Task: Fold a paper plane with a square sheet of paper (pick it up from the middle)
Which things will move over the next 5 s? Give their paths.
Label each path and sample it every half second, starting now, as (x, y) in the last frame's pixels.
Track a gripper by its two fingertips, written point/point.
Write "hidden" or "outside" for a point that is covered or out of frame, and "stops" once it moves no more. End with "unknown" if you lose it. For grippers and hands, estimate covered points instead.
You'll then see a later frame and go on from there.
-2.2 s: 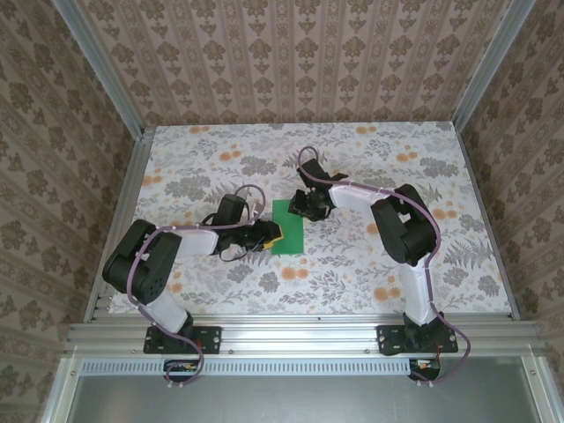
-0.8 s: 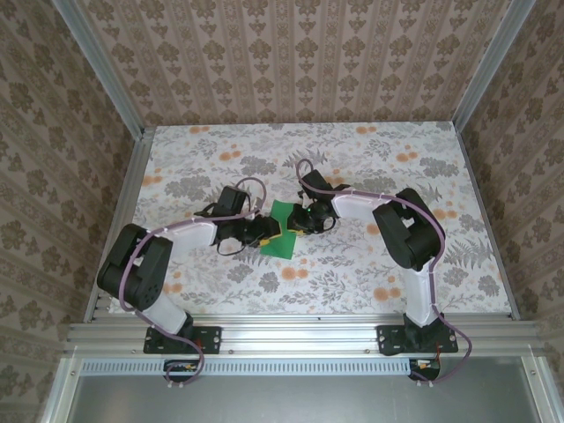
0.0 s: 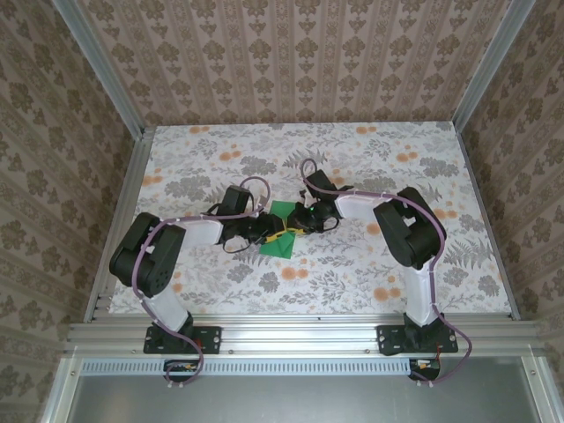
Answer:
robot's left gripper: (280, 234)/(285, 230) (279, 234)/(283, 231) (279, 234)/(283, 230) (274, 236)/(283, 230) (270, 246)/(275, 242) (271, 246)/(274, 244) (271, 246)/(273, 245) (271, 246)/(273, 245) (271, 246)/(273, 244) (278, 229)/(281, 227) (285, 226)/(287, 225)

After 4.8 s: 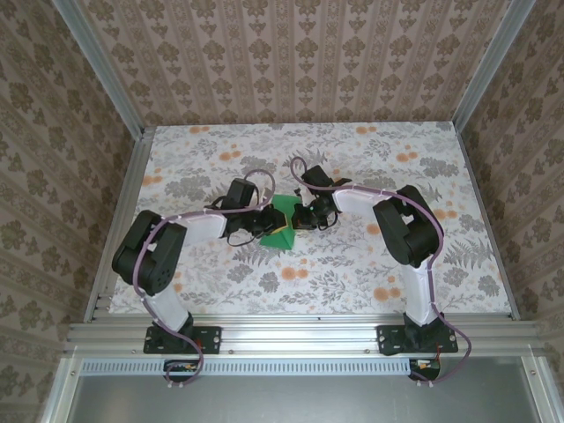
robot's left gripper: (285, 225)/(287, 224) (283, 229)/(285, 228) (281, 231)/(283, 230) (280, 232)/(282, 231) (279, 232)/(281, 231) (281, 233)/(282, 232) (284, 236)/(286, 235) (285, 241)/(287, 240) (290, 244)/(293, 242) (291, 248)/(294, 246) (284, 233)/(288, 231)

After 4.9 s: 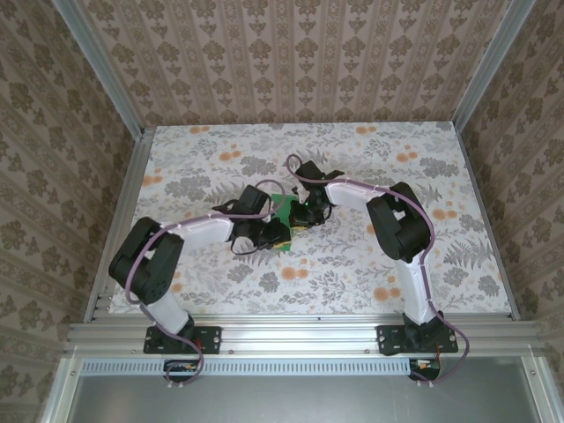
robot's left gripper: (285, 242)/(289, 240) (283, 226)/(285, 225) (280, 229)/(282, 227) (279, 224)/(282, 223) (276, 223)/(277, 222) (276, 223)/(277, 223) (276, 223)/(277, 223) (276, 223)/(277, 222) (276, 224)/(277, 223) (270, 221)/(271, 220) (266, 218)/(268, 216)
robot's right gripper: (293, 229)/(295, 229) (293, 229)/(294, 229) (293, 229)/(294, 229) (293, 229)/(295, 230) (291, 228)/(295, 229) (295, 221)/(302, 222) (283, 238)/(285, 238) (285, 244)/(286, 244) (289, 251)/(290, 251) stops

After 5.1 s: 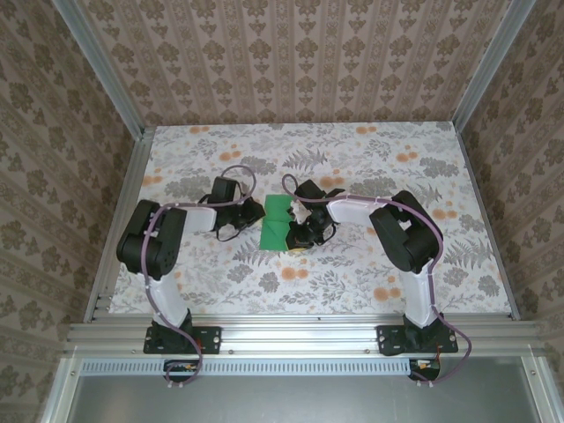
robot's left gripper: (262, 215)/(264, 214) (277, 225)/(279, 224) (282, 234)/(284, 233) (274, 229)/(275, 228) (267, 222)/(268, 221) (251, 213)/(254, 211) (230, 217)/(243, 209) (237, 229)/(251, 219) (261, 234)/(270, 227) (273, 229)/(281, 223) (270, 229)/(280, 222)
robot's right gripper: (290, 251)/(291, 251) (290, 251)/(291, 251) (290, 251)/(291, 251) (291, 252)/(292, 252) (291, 252)/(292, 252) (290, 251)/(292, 251) (282, 222)/(294, 220) (290, 225)/(299, 223) (295, 226)/(301, 225) stops

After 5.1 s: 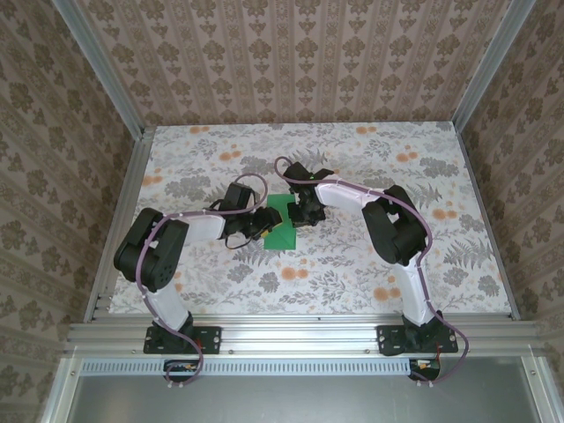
green folded paper: (280, 222) (280, 222) (280, 222) (280, 222) (281, 221) (283, 221) (283, 221) (283, 221) (283, 221) (281, 221) (268, 215)
robot's left gripper: (271, 229)/(280, 222) (273, 224)/(282, 217) (273, 226)/(278, 221) (272, 227)/(278, 223) (271, 228)/(279, 222) (272, 228)/(279, 222) (275, 224)/(283, 217) (275, 222)/(285, 215) (275, 221)/(284, 215) (278, 220)/(281, 219) (264, 208)/(264, 207)
robot's right gripper: (298, 225)/(302, 225) (299, 225)/(302, 225) (291, 217)/(299, 216) (288, 220)/(297, 219) (293, 221)/(294, 221) (297, 223)/(298, 223) (296, 223)/(298, 223) (296, 224)/(298, 223) (296, 224)/(298, 224) (291, 223)/(298, 223) (304, 200)/(325, 203)

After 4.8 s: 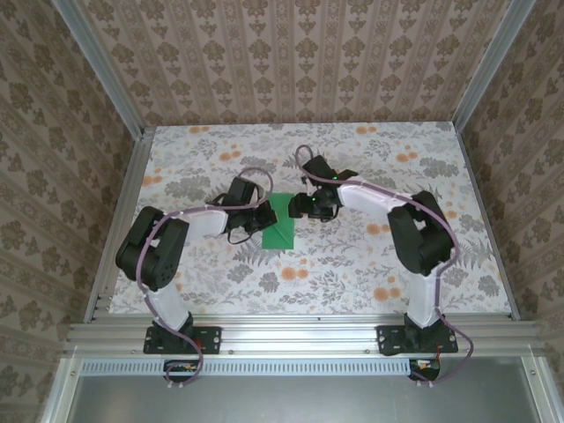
green folded paper: (279, 220) (253, 208) (247, 203) (272, 210) (288, 216) (290, 219) stops
robot's left gripper: (274, 220)/(275, 220) (241, 194)/(241, 194) (265, 206)/(265, 206) (287, 217)/(292, 219) (296, 198)/(314, 201) (259, 223)/(274, 218) (274, 222)/(280, 219) (274, 227)/(279, 225) (274, 227)/(278, 225) (274, 227)/(278, 225) (276, 225)/(282, 222)
robot's right gripper: (293, 214)/(310, 216) (319, 200)/(343, 205) (338, 197)/(363, 207) (352, 197)/(375, 209) (342, 197)/(364, 209) (297, 229)/(317, 238) (297, 231)/(314, 241) (293, 230)/(309, 240) (286, 233)/(298, 242) (292, 242)/(299, 247) (300, 245)/(300, 245)

